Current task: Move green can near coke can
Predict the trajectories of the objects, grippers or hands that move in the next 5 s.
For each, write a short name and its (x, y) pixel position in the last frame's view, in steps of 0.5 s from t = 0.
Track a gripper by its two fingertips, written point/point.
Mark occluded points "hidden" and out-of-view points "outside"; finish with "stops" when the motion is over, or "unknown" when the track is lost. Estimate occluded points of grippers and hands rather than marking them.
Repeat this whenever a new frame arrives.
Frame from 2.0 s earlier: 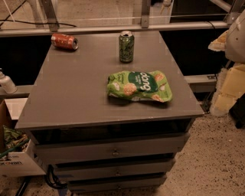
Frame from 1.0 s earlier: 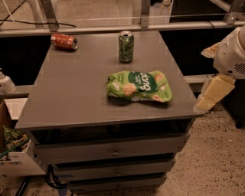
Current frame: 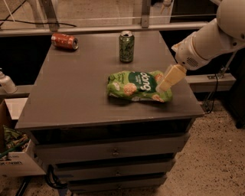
green soda can: (127, 47) (127, 47) (127, 47) (127, 47) (127, 47) (127, 47) (127, 47) (127, 46) (127, 44) (125, 43) (122, 42)
robot gripper: (158, 91)/(172, 48) (162, 90)/(178, 48) (162, 79)/(183, 41) (158, 67)/(181, 33) (147, 61)/(169, 31) (135, 60)/(155, 32) (124, 60)/(144, 34) (124, 56)/(140, 35) (124, 49)/(132, 38) (122, 47)/(129, 38) (120, 46)/(126, 38)

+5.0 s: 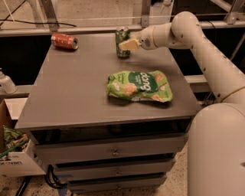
green soda can: (122, 42) (122, 40) (122, 36) (117, 28) (106, 28) (98, 28) (92, 31) (89, 33) (88, 34) (85, 37) (82, 40)
robot gripper: (120, 46)/(126, 38) (120, 45)/(126, 36) (119, 40)/(126, 31) (114, 34)/(121, 25) (104, 33)/(110, 23) (96, 34)/(102, 24) (90, 35)/(95, 26) (87, 37)/(93, 28) (86, 38)/(91, 29) (83, 41)/(88, 32) (79, 44)/(85, 35)

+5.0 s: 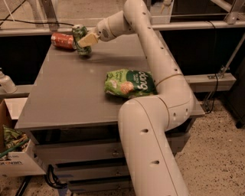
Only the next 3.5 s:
robot gripper: (79, 44)/(85, 35) (76, 45)/(82, 36) (76, 47)/(82, 37) (76, 47)/(82, 37) (78, 47)/(84, 38) (80, 51)/(86, 35) (80, 55)/(88, 31) (84, 54)/(92, 31)

